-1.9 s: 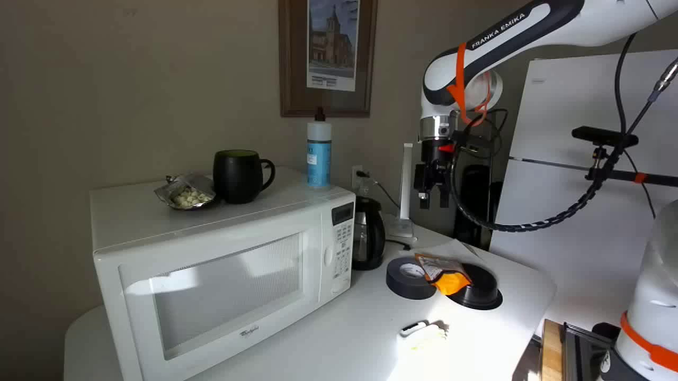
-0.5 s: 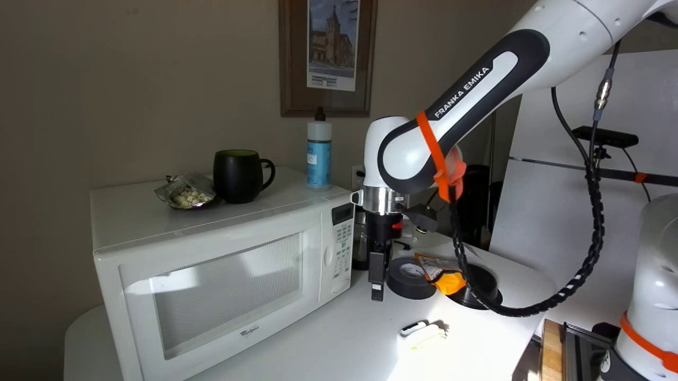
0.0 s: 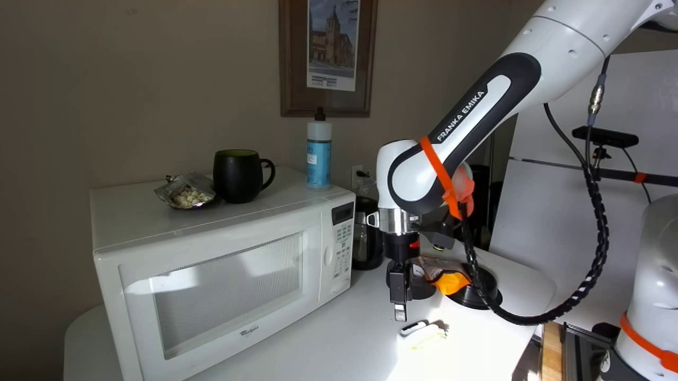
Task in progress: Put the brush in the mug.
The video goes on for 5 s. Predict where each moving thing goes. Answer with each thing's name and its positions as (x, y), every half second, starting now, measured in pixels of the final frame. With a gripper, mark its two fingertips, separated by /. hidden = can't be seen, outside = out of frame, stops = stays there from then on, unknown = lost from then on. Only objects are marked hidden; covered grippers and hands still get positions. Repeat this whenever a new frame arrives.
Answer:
green and white scrub brush: (423, 337) (423, 337) (423, 337) (423, 337) (423, 337) (412, 323) (402, 280) (399, 258) (400, 229) (397, 166) (382, 112)
gripper: (406, 301)/(402, 321) (406, 306)/(410, 332) (390, 293)/(400, 321) (397, 326)/(413, 356) (409, 333)/(422, 357) (406, 322)/(414, 339) (397, 276)/(398, 290) (396, 260)/(395, 273) (403, 229)/(398, 240) (402, 163)/(394, 172) (379, 98)/(370, 109)

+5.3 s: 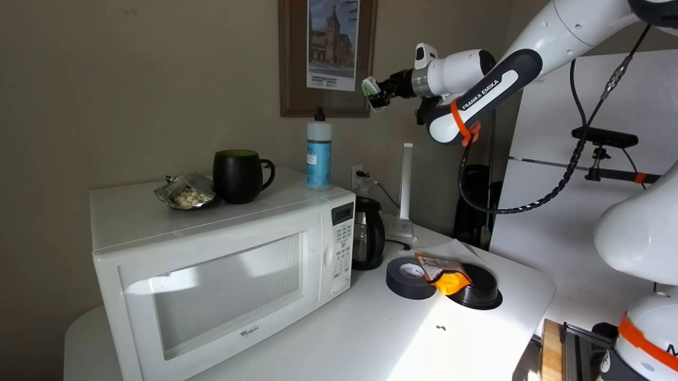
green and white scrub brush: (375, 94) (367, 59) (358, 24) (353, 1) hidden hidden hidden hidden hidden hidden (186, 23)
gripper: (375, 89)/(367, 100) (359, 48)/(349, 59) outside outside outside outside outside outside outside outside (186, 48)/(173, 6)

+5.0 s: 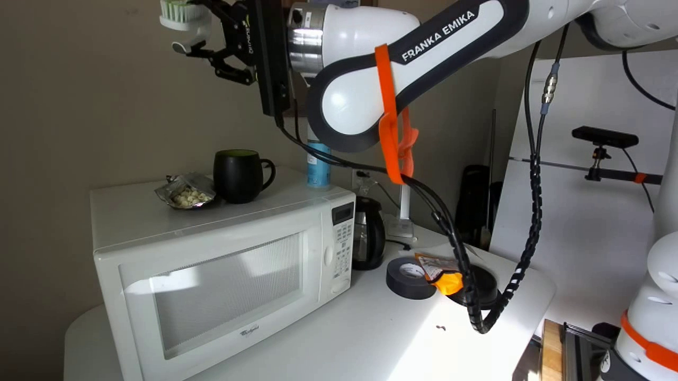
green and white scrub brush: (186, 23) (233, 99) (243, 111) (257, 117) (272, 122) (273, 117) (263, 115) (247, 123) (236, 131) (226, 138) (232, 151)
gripper: (186, 48)/(173, 6) (237, 117)/(225, 87) (247, 129)/(233, 103) (276, 131)/(256, 112) (286, 130)/(262, 121) (293, 118)/(271, 115) (269, 115)/(246, 111) (256, 127)/(233, 123) (248, 132)/(224, 128) (236, 139)/(211, 134) (243, 142)/(219, 138)

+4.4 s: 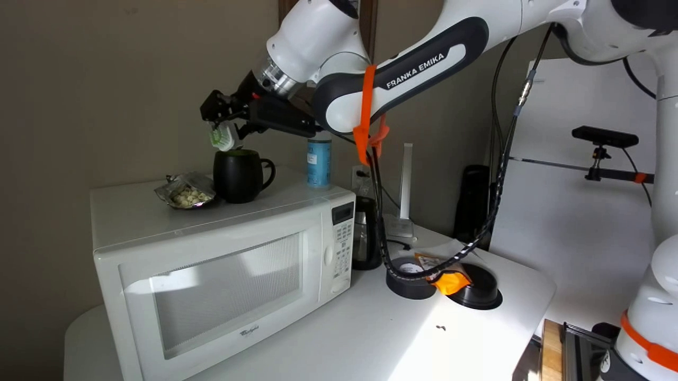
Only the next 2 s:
green and white scrub brush: (225, 135) (231, 148) (237, 161) (239, 166) (239, 166)
gripper: (237, 137)/(212, 133) (241, 142)/(218, 137) (250, 141)/(216, 134) (254, 127)/(217, 114) (252, 80)/(211, 52)

